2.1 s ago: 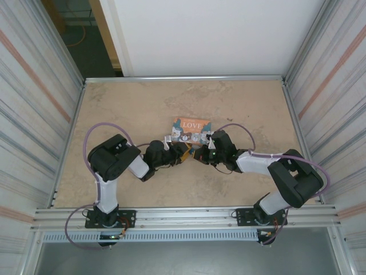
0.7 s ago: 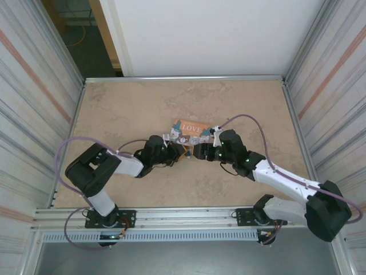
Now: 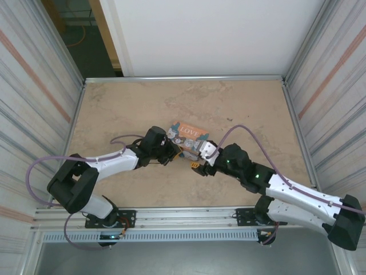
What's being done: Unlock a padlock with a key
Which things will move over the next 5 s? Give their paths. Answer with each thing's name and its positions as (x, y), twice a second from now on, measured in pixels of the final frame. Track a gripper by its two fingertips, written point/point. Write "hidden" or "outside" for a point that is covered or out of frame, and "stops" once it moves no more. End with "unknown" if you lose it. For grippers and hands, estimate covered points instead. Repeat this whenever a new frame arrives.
orange LOVE tin box: (186, 140) (186, 141) (186, 142) (186, 142) (186, 141) (186, 141) (186, 140) (187, 138) (188, 136) (192, 137) (193, 137)
small blue padlock: (181, 155) (180, 156) (180, 156) (180, 156) hidden hidden hidden hidden (184, 150) (191, 153) (195, 154)
robot's left gripper: (180, 152)/(181, 151) (176, 154)/(177, 152) (176, 154)/(177, 153) (177, 153)/(177, 152) (177, 154)/(178, 153) (177, 153)/(178, 152) (177, 152)/(178, 151) (178, 151)/(178, 149) (180, 149)/(181, 148) (187, 152)/(187, 151) (190, 154)/(191, 153)
robot's right gripper: (192, 159)/(201, 144) (190, 163)/(197, 149) (182, 166)/(187, 154) (180, 163)/(183, 155) (180, 159)/(182, 156) (181, 156)/(181, 156) (181, 156)/(181, 155) (182, 153)/(182, 153) (184, 151)/(184, 151) (191, 154)/(191, 154) (195, 157)/(195, 157)

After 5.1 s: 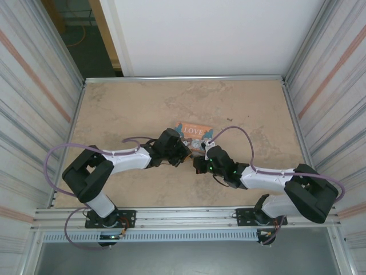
orange LOVE tin box: (193, 137) (197, 132) (199, 133) (201, 133) stops
small blue padlock: (195, 154) (200, 150) (204, 150) (207, 150) (206, 151) (202, 152) (202, 152) (202, 152) (202, 151) (202, 151) hidden
robot's left gripper: (190, 154)/(191, 153) (188, 155)/(191, 152) (178, 148)/(182, 145) (163, 138)/(168, 136) (160, 139)/(166, 137) (155, 139)/(166, 136) (155, 134)/(166, 131) (161, 133)/(169, 130) (169, 131)/(175, 128) (176, 129)/(182, 126) (177, 134)/(183, 131)
robot's right gripper: (195, 157)/(195, 157) (202, 152)/(203, 152) (213, 151)/(213, 151) (211, 154)/(211, 154) (211, 155)/(214, 158) (214, 149)/(221, 154) (211, 145)/(223, 149) (204, 147)/(214, 148) (202, 146)/(211, 146) (199, 144)/(208, 145) (199, 145)/(207, 145)

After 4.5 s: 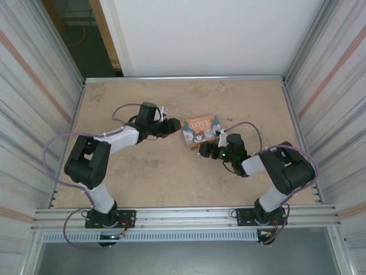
small blue padlock: (202, 151) hidden hidden (200, 152) (201, 151) (201, 151) (202, 152) (202, 151) (203, 150) (204, 147) (207, 146)
small silver key: (198, 155) hidden hidden (198, 155) (199, 156) (199, 156) (200, 156) (200, 155) (200, 153) (200, 150) (204, 148)
robot's left gripper: (176, 129)/(182, 126) (177, 134)/(183, 131) (177, 135)/(183, 132) (177, 136)/(183, 133) (176, 135)/(182, 132) (173, 129)/(179, 127) (196, 124)/(202, 123) (196, 130)/(202, 129) stops
robot's right gripper: (199, 144)/(208, 145) (199, 145)/(207, 145) (198, 145)/(204, 144) (200, 146)/(203, 145) (201, 145)/(202, 145) (203, 145)/(204, 145) (204, 145)/(205, 146) (206, 145)/(206, 145) (206, 143)/(206, 144) (208, 141)/(208, 141) (214, 140)/(214, 140)

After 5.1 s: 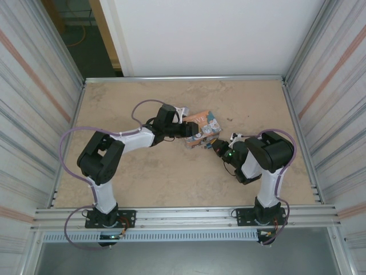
small blue padlock: (208, 146) (210, 147) (214, 147) (219, 146) (221, 151) (219, 160) (218, 168) (216, 175) (214, 181) (211, 183) (211, 184)
small silver key: (205, 147) (207, 148) (210, 148) (216, 149) (218, 155) (217, 164) (215, 173) (214, 181) (212, 186) (211, 189) (212, 190)
robot's left gripper: (194, 131)/(200, 130) (193, 131)/(199, 130) (188, 133)/(195, 132) (173, 133)/(181, 133) (144, 134)/(155, 135) (134, 135)/(149, 140) (140, 136)/(153, 147) stops
robot's right gripper: (214, 139)/(214, 140) (216, 140)/(216, 141) (220, 140)/(220, 140) (225, 139)/(225, 139) (229, 137)/(229, 137) (224, 144)/(225, 144) (219, 157)/(219, 157) (214, 168)/(215, 168) (212, 174)/(212, 174) (210, 178)/(210, 178) (209, 179)/(210, 179)

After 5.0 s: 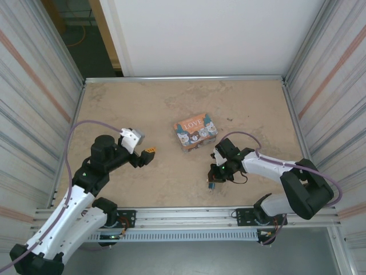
robot's left gripper: (140, 136)/(154, 147) (141, 136)/(154, 148) (141, 136)/(154, 148) (141, 136)/(154, 148) (140, 136)/(154, 148) (140, 136)/(154, 148) (137, 135)/(152, 146) (117, 134)/(138, 139) (106, 130)/(127, 128) (108, 131)/(129, 130) (111, 130)/(131, 130)
robot's right gripper: (209, 179)/(210, 179) (209, 177)/(212, 177) (210, 174)/(215, 175) (214, 166)/(222, 166) (220, 157)/(234, 158) (224, 149)/(242, 152) (231, 143)/(250, 147) (240, 138)/(260, 142) (255, 129)/(275, 135) (255, 132)/(275, 137) (254, 128)/(273, 132)

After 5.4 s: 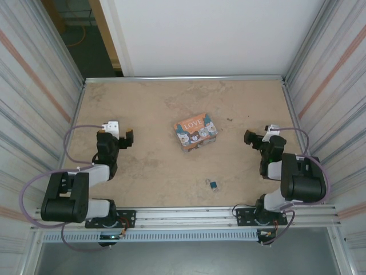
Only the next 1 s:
robot's right gripper: (252, 129)/(270, 133) (245, 121)/(264, 124) (246, 124)/(265, 126)

